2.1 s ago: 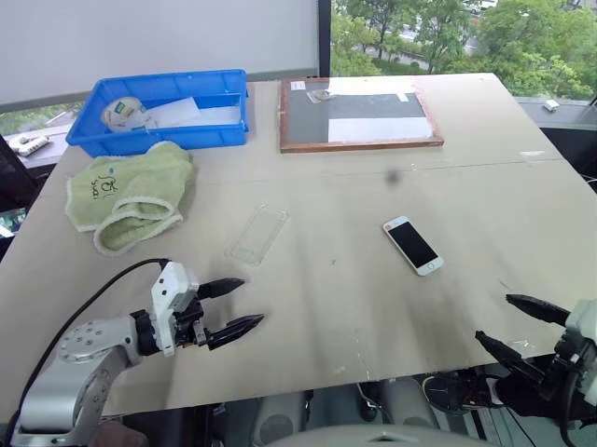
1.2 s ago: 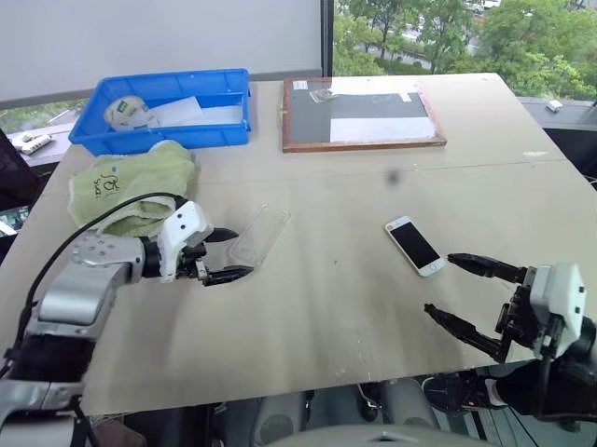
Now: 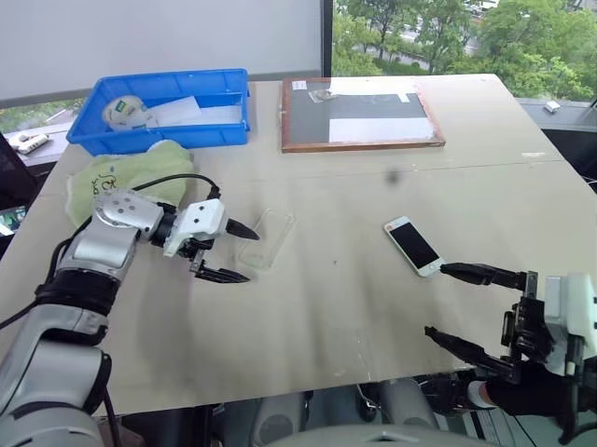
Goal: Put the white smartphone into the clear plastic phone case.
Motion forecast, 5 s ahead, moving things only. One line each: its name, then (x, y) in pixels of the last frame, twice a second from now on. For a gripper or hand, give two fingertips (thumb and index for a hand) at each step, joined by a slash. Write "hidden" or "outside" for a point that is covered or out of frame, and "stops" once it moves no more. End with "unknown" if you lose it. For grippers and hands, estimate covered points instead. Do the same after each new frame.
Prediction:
clear plastic phone case: (267, 238) (264, 236) (300, 218) (317, 220) (322, 219) (327, 218) (326, 217) (323, 221) (324, 221) (327, 239) (330, 250)
left gripper: (259, 238)/(250, 280) (257, 262)/(256, 266) (317, 237)/(316, 239) (347, 217)/(346, 221) (328, 176)/(330, 186) (310, 215)/(305, 242) (307, 226)/(306, 236) (308, 229)/(306, 234) (312, 221)/(310, 237) (321, 246)/(319, 256) (330, 264)/(330, 268)
right gripper: (439, 268)/(424, 330) (436, 265)/(421, 328) (430, 264)/(411, 324) (426, 266)/(408, 326) (424, 264)/(405, 323) (425, 267)/(402, 324) (431, 266)/(402, 319) (429, 258)/(400, 308) (434, 260)/(405, 308) (438, 258)/(408, 299) (449, 250)/(417, 282)

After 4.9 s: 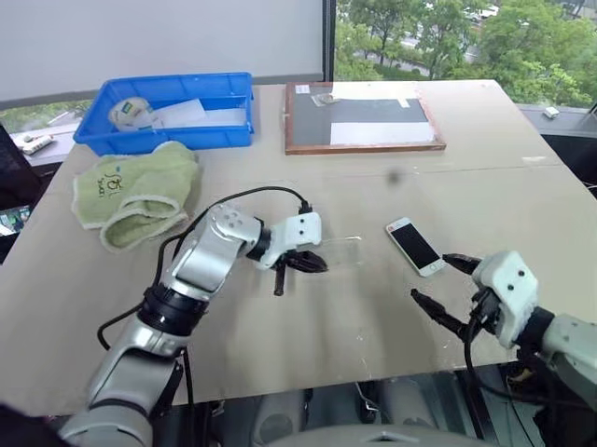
white smartphone: (415, 247) (415, 247) (414, 247) (414, 248) (367, 236) (347, 250) (343, 253) stops
dark smartphone with cable: hidden hidden hidden hidden hidden hidden hidden (594, 151) (586, 150) (568, 140) (550, 130)
left gripper: (327, 266)/(326, 270) (324, 251)/(329, 265) (316, 235)/(327, 262) (305, 223)/(324, 257) (282, 249)/(301, 278) (272, 260)/(289, 292) (269, 263)/(285, 294) (270, 262)/(286, 292) (272, 264)/(289, 296) stops
right gripper: (442, 257)/(411, 291) (444, 248)/(414, 275) (437, 244)/(410, 266) (430, 243)/(407, 264) (375, 223)/(366, 257) (360, 234)/(355, 258) (343, 228)/(343, 260) (349, 240)/(349, 269) (352, 237)/(350, 274) (351, 238)/(351, 270) (351, 238)/(352, 267)
human hand: outside outside outside outside outside outside outside (591, 164)/(586, 147) (580, 163)/(576, 151) (568, 147)/(566, 137) (556, 131)/(556, 123)

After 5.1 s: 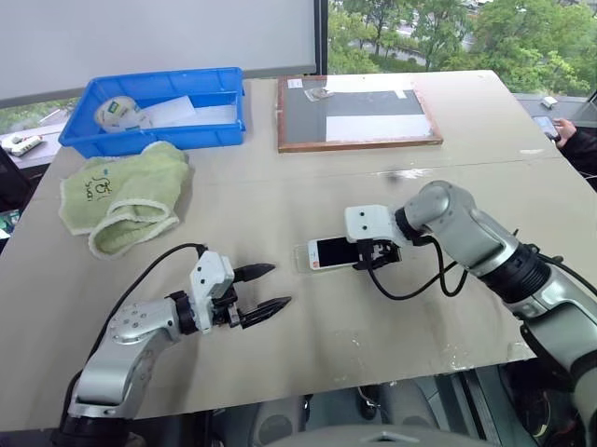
white smartphone: (341, 250) (339, 253) (337, 253) (336, 253) (337, 253) (336, 253) (331, 254) (326, 255) (327, 255) (331, 253) (332, 250)
dark smartphone with cable: (547, 129) (537, 116) (533, 113) (530, 113) (533, 111) (529, 109) (533, 111) (536, 113) (534, 112) (537, 115) (540, 116)
left gripper: (276, 266)/(292, 298) (276, 269)/(292, 301) (276, 271)/(292, 303) (276, 273)/(291, 305) (282, 271)/(290, 288) (289, 275)/(289, 277) (290, 266)/(291, 269) (289, 256)/(291, 258) (289, 253)/(290, 255) (294, 251)/(295, 253) (301, 243)/(302, 246)
right gripper: (351, 238)/(353, 266) (348, 240)/(351, 267) (344, 239)/(350, 268) (341, 237)/(350, 269) (351, 230)/(354, 256) (386, 231)/(385, 235) (358, 238)/(358, 242) (331, 245)/(331, 249) (347, 237)/(347, 241) (362, 239)/(362, 242) (364, 237)/(364, 240)
human hand: (554, 128)/(554, 120) (545, 112)/(547, 107) outside outside outside outside outside outside outside outside outside

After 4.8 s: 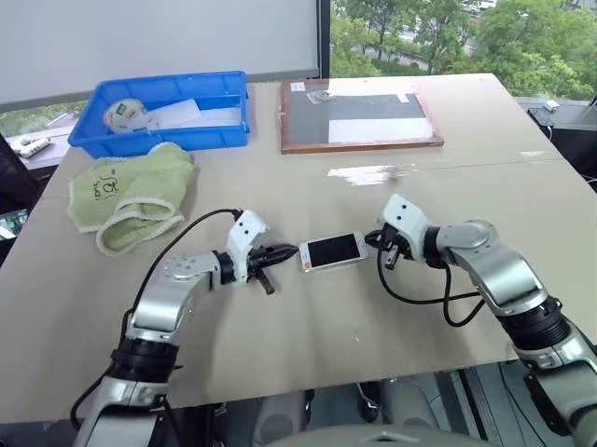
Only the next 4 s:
dark smartphone with cable: (541, 117) (539, 115) (535, 114) (522, 118) (520, 128) (517, 122) (521, 121) (530, 112) (533, 112)
left gripper: (298, 247)/(298, 250) (307, 237)/(308, 240) (315, 237)/(316, 240) (315, 241)/(317, 244) (314, 245)/(316, 249) (312, 245)/(314, 249) (311, 241)/(315, 246) (299, 220)/(313, 235) (262, 252)/(286, 278)
right gripper: (365, 237)/(365, 240) (364, 235)/(364, 239) (360, 240)/(360, 243) (354, 244)/(354, 247) (354, 250)/(354, 252) (347, 261)/(347, 264) (346, 251)/(343, 258) (385, 225)/(370, 247) (446, 255)/(421, 293)

